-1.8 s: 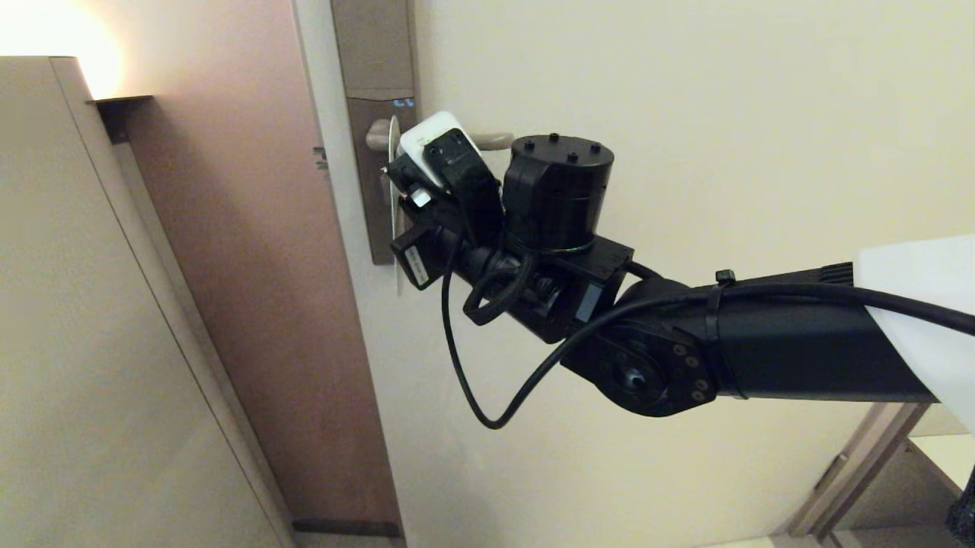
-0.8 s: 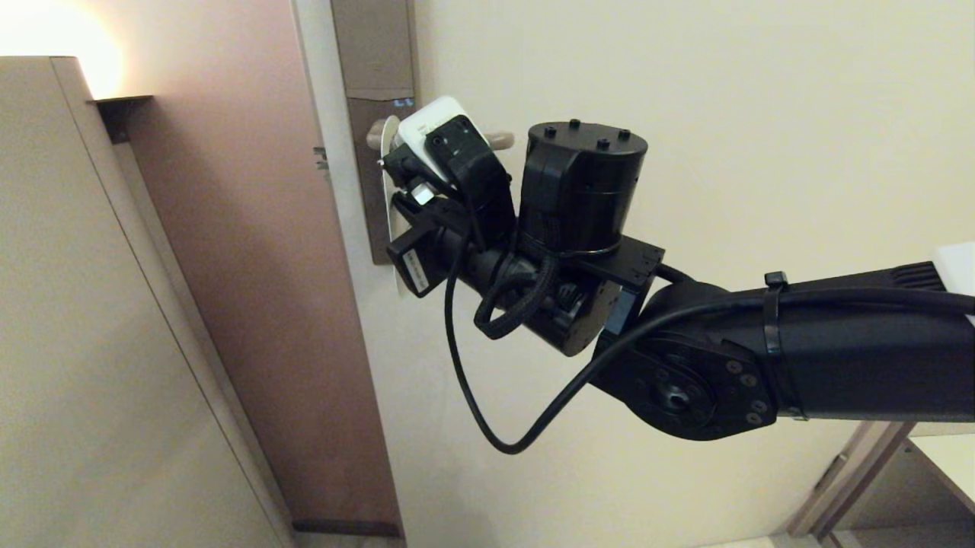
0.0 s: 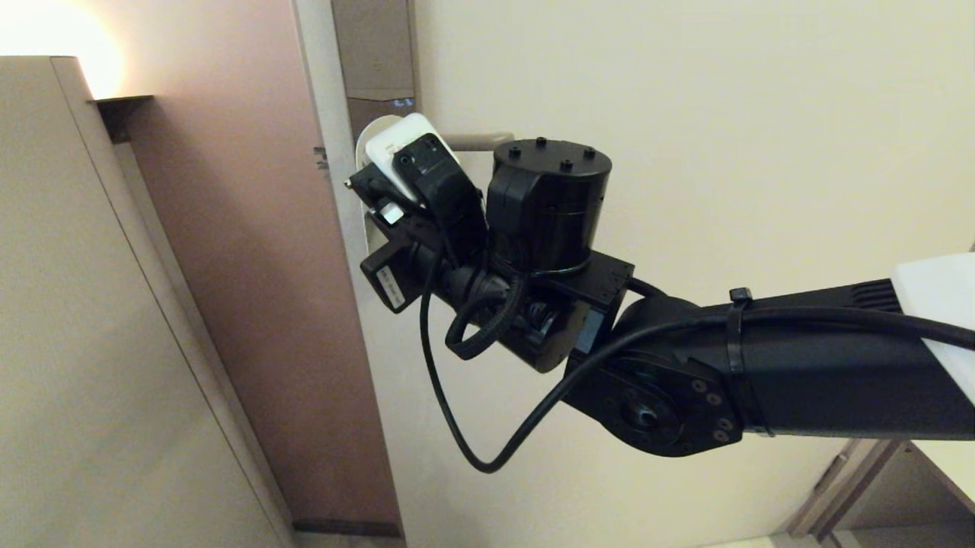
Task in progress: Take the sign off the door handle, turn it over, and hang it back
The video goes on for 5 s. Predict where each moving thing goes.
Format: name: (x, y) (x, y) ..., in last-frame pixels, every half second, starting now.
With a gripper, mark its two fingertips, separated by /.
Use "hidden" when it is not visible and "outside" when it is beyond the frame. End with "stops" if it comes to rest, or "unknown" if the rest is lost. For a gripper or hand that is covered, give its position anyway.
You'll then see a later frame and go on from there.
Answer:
robot's right gripper: (374, 206)/(375, 204) (384, 197)/(386, 196) (400, 197)/(402, 196) (404, 196)/(406, 195) (390, 186)/(392, 185) (374, 178)/(376, 177) (353, 187)/(355, 186) (362, 181)/(364, 180) (376, 190)/(378, 189) (384, 181)/(385, 181) (418, 184)/(420, 183)

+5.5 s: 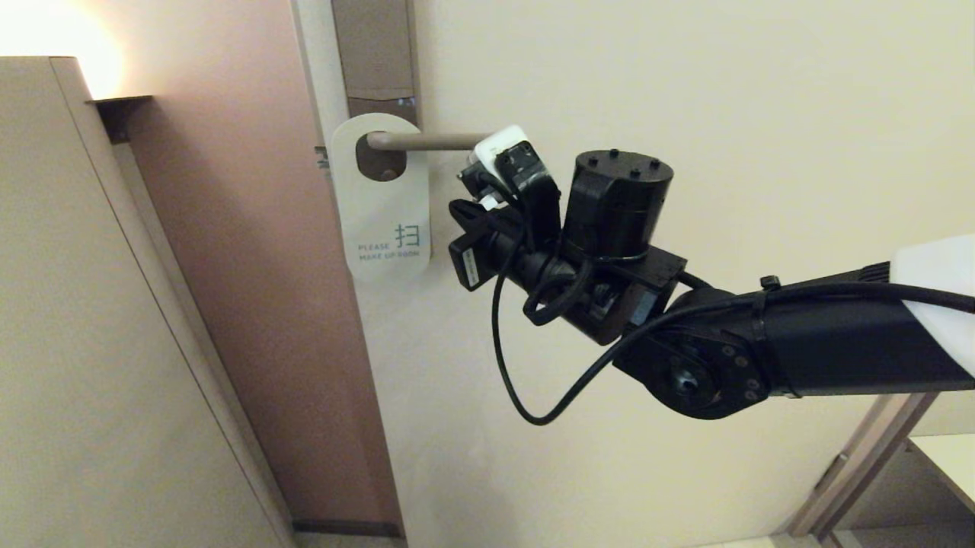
robot's right gripper: (453, 200)/(454, 199) (525, 201)/(526, 200) (618, 195)/(619, 195) (689, 216)/(691, 215) (777, 291)/(779, 291) (897, 412)/(900, 411) (957, 518)/(959, 518) outside outside outside outside

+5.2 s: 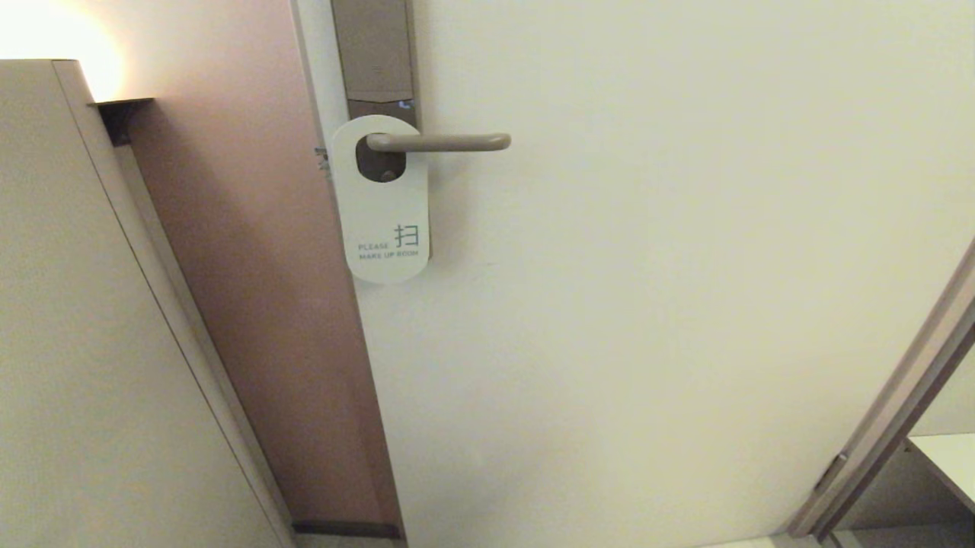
robot's left gripper: outside outside outside outside outside outside (17, 407)/(19, 408) (149, 325)/(151, 326) (240, 271)/(241, 272) (265, 274)/(266, 274) (257, 252)/(258, 252)

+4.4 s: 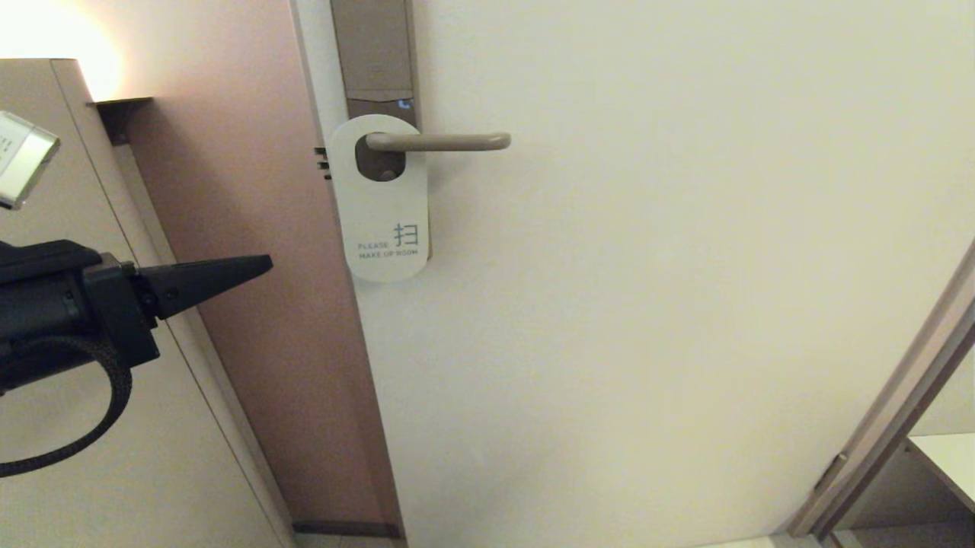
robot's left gripper: (266, 275)/(267, 275) (254, 256)/(254, 256) (282, 251)/(283, 252) (292, 245)/(304, 248) (304, 236)/(321, 242) (330, 229)/(349, 243) (356, 236)/(377, 253) (364, 228)/(385, 243) (379, 229)/(400, 246) (391, 232)/(412, 249) (396, 228)/(418, 245)

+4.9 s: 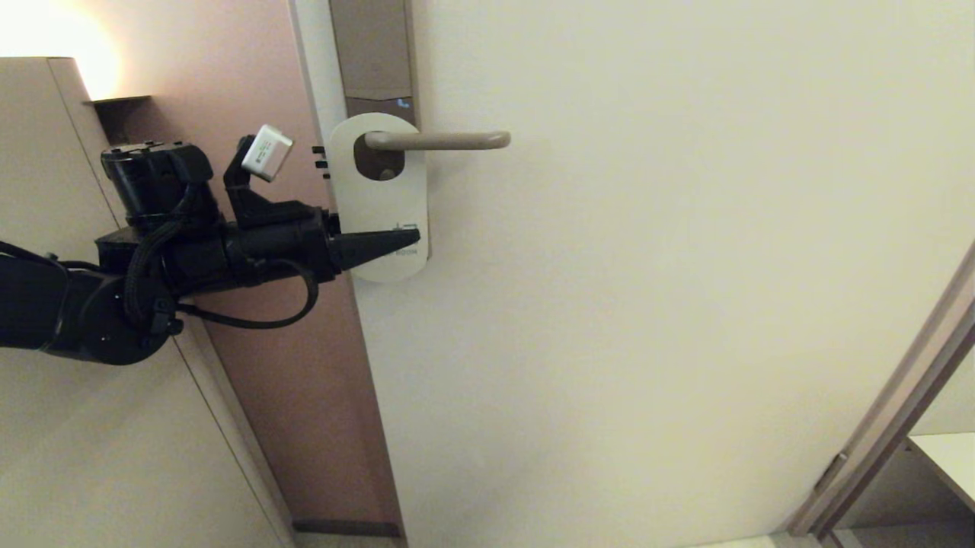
white door hanger sign: (382, 196) (382, 196) (382, 196) (382, 196) (385, 200) (383, 199) (378, 190) (389, 192) (402, 195) stops
robot's left gripper: (395, 228)/(416, 246) (397, 227)/(419, 244) (397, 223)/(419, 240) (396, 217)/(418, 234) (401, 220)/(411, 228) (404, 220)/(405, 220) (401, 212)/(402, 212) (418, 205)/(419, 205) (427, 212)/(428, 212) stops

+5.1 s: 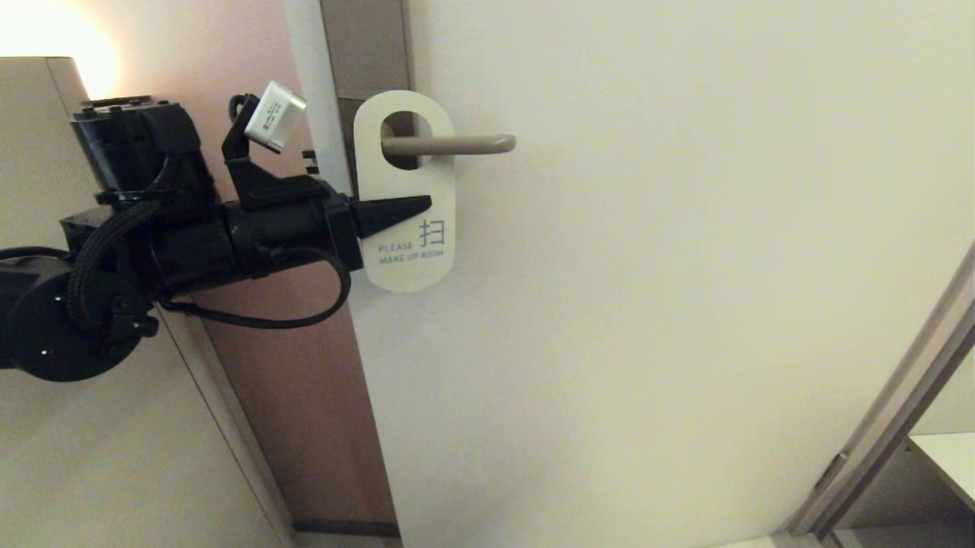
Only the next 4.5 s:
white door hanger sign: (405, 192) (409, 194) (414, 195) (426, 194) (437, 192) (445, 189) (450, 191) (452, 192) (458, 184) (465, 181)
robot's left gripper: (427, 215)/(429, 216) (429, 220)/(430, 221) (429, 218)/(431, 219) (437, 212)/(439, 213) (457, 215)/(458, 216) (459, 212)/(461, 213) (460, 215)/(462, 216) (460, 215)/(461, 215) (469, 209)/(471, 210) (479, 212)/(481, 212)

